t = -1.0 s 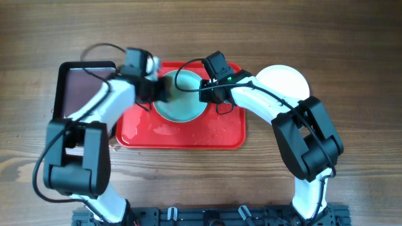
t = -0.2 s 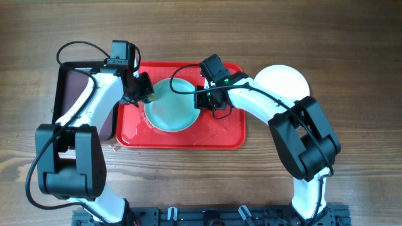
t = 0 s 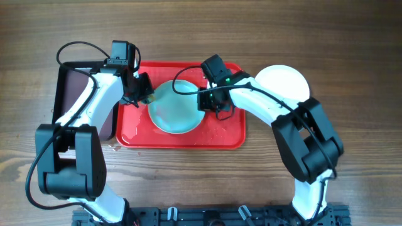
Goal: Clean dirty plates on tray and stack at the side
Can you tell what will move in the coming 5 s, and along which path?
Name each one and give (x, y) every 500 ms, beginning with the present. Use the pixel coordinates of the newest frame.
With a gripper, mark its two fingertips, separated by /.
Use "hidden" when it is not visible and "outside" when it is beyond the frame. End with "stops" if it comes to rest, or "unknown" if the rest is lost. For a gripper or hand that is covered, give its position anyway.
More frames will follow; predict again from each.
light teal plate: (177, 107) (198, 89) (215, 77) (217, 77) (224, 80) (264, 79) (285, 83) (282, 90) stops
green and yellow sponge: (146, 95) (146, 96) (146, 96) (146, 96) (146, 96) (146, 96) (136, 87) (107, 85) (95, 101) (96, 110) (94, 110)
robot's left gripper: (145, 93)/(145, 93) (145, 93)/(145, 93) (145, 93)/(145, 93) (145, 94)/(145, 94) (145, 94)/(145, 94) (145, 94)/(145, 94) (141, 94)/(141, 94) (104, 80)/(104, 80) (89, 98)/(90, 98) (78, 114)/(103, 96) (51, 101)/(77, 75)
robot's right gripper: (204, 107)/(204, 107) (231, 83)/(231, 83) (231, 77)/(231, 77) (232, 76)/(232, 76) (243, 81)/(243, 81) (301, 81)/(301, 81) (318, 86)/(319, 86) (305, 94)/(319, 101) (289, 90)/(304, 97) (287, 87)/(302, 93) (297, 85)/(320, 91)

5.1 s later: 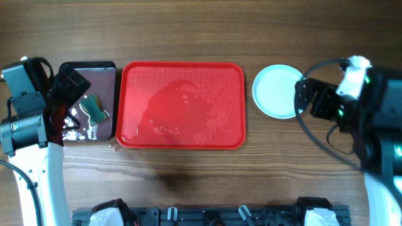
robot's left gripper: (50, 101)/(76, 75) (50, 101)/(76, 75) (50, 102)/(76, 75) (50, 102)/(76, 75) (50, 102)/(76, 75) (50, 102)/(76, 75) (51, 102)/(79, 76) (87, 101)/(118, 91) (99, 119)/(131, 116) stops
robot's right gripper: (297, 84)/(330, 93) (301, 87)/(337, 94) (302, 82)/(340, 79) (279, 116)/(311, 110) stops

